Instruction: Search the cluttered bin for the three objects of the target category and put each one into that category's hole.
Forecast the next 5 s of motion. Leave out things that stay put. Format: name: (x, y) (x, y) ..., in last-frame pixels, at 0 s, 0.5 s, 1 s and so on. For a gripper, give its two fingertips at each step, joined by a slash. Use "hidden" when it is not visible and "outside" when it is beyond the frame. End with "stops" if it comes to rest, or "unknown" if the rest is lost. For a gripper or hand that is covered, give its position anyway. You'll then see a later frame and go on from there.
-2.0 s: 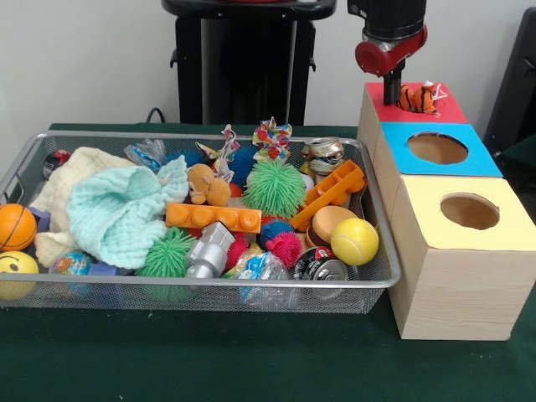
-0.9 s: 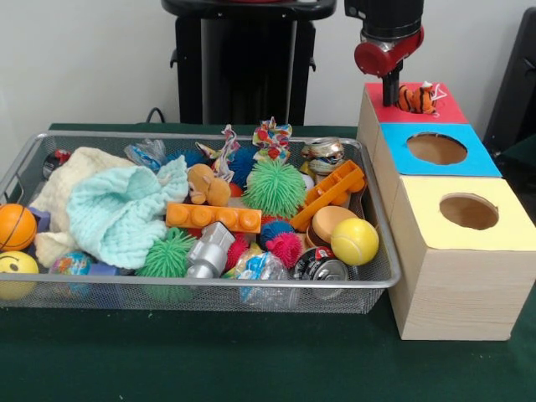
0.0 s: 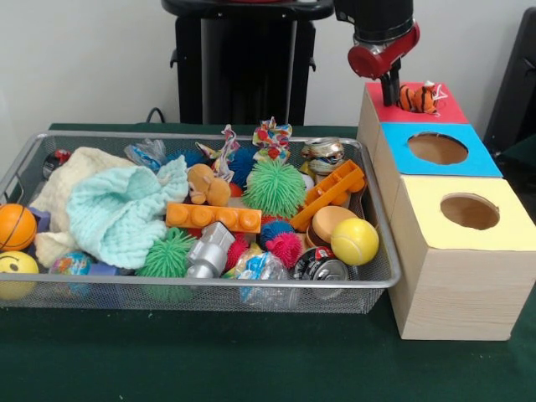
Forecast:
gripper: (391, 102)/(391, 102) (406, 110)/(406, 110) (420, 106)/(420, 106) (420, 93)/(420, 93) (416, 82)/(416, 82) (412, 84)/(412, 84) (399, 90)/(399, 90) (394, 100)/(394, 100) stops

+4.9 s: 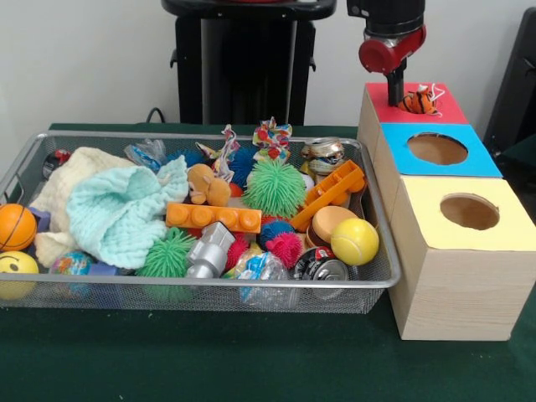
orange striped tiger plush: (419, 101) (419, 102) (420, 102) (423, 104) (424, 106) (429, 106) (423, 99) hidden hidden hidden hidden
gripper: (395, 103)/(395, 103) (395, 103)/(395, 103) (398, 103)/(398, 103) (421, 126)/(421, 126) (425, 131)/(425, 131) (431, 134)/(431, 134) (420, 103)/(420, 103) (412, 76)/(412, 76) (410, 76)/(410, 76) (384, 76)/(384, 76) (339, 85)/(339, 85)

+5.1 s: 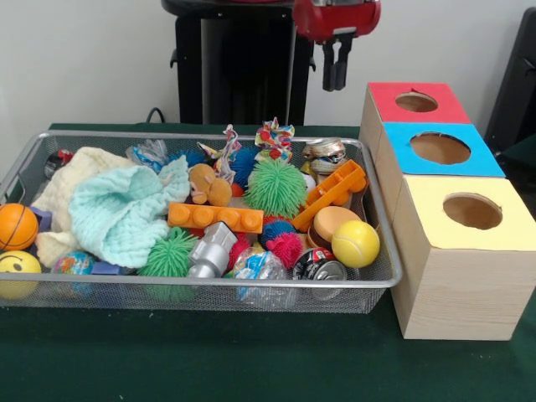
gripper: (335, 87)/(335, 87) (300, 110)/(300, 110) (253, 125)/(253, 125) (225, 130)/(225, 130) (234, 149)/(234, 149) (242, 158)/(232, 163) (226, 151)/(202, 165) (203, 157)/(180, 172) (222, 166)/(202, 182) (236, 170)/(219, 186) (239, 172)/(223, 188)

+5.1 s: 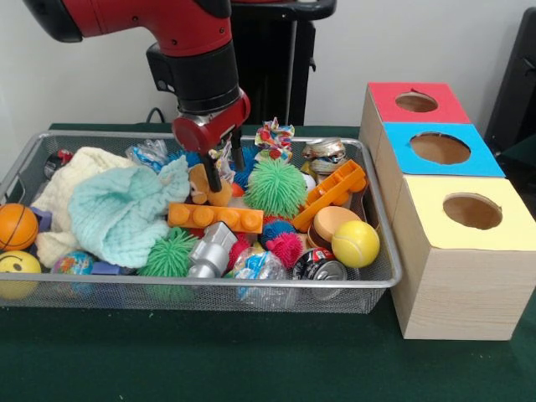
tan plush animal: (209, 186) (210, 187) (209, 188) (203, 188) (195, 188) (189, 189) (185, 190) (184, 191) (179, 191) (172, 187) (175, 158)
colorful dotted plastic wrapper: (223, 157) (223, 160) (221, 161) (217, 160) (213, 158) (210, 158) (207, 159) (205, 162) (202, 166) (198, 167) (194, 158)
gripper: (238, 173)/(223, 189) (240, 178)/(226, 194) (239, 182)/(225, 198) (230, 183)/(217, 198) (213, 183)/(201, 197) (205, 184)/(193, 198) (202, 187)/(190, 201) (198, 190)/(187, 204) (191, 197)/(183, 209) (177, 202)/(176, 202) (176, 172)/(176, 172)

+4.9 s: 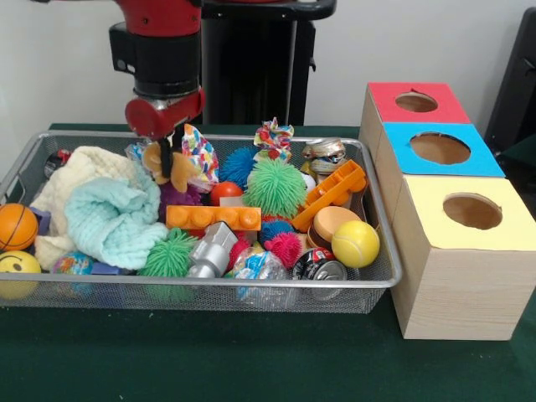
tan plush animal: (171, 166) (193, 128) (235, 102) (268, 86) (291, 85) (325, 90) (364, 111) (354, 125) (352, 125) (365, 122) (388, 112)
colorful dotted plastic wrapper: (192, 159) (205, 153) (241, 138) (272, 128) (292, 126) (322, 128) (344, 136) (339, 131) (341, 129) (348, 128) (352, 122)
gripper: (171, 184)/(170, 184) (198, 139)/(198, 139) (242, 110)/(241, 111) (277, 95)/(276, 95) (292, 92)/(292, 92) (327, 98)/(327, 98) (370, 115)/(370, 115) (363, 130)/(363, 130) (351, 132)/(351, 132) (376, 130)/(376, 131) (392, 118)/(392, 118)

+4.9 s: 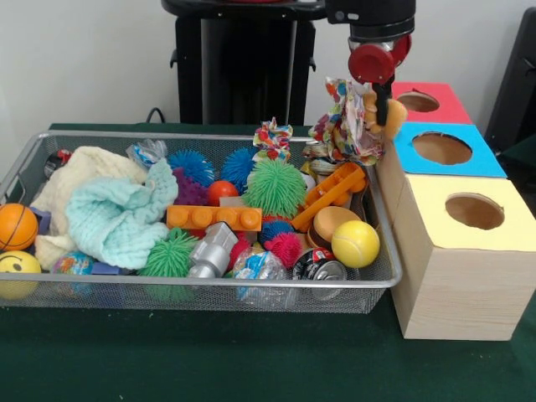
tan plush animal: (382, 116) (411, 95) (423, 89) (427, 87) (415, 86) (372, 72) (313, 90) (271, 127) (273, 159) (261, 172) (250, 180)
colorful dotted plastic wrapper: (348, 125) (367, 109) (377, 104) (380, 103) (376, 111) (345, 106) (288, 123) (256, 159) (262, 190) (250, 200) (240, 206)
gripper: (385, 122)/(385, 123) (422, 101)/(421, 101) (431, 95)/(431, 96) (433, 94)/(433, 94) (425, 94)/(425, 94) (390, 82)/(390, 82) (330, 94)/(330, 94) (284, 137)/(284, 137) (287, 169)/(287, 169) (274, 180)/(274, 180) (262, 188)/(262, 189)

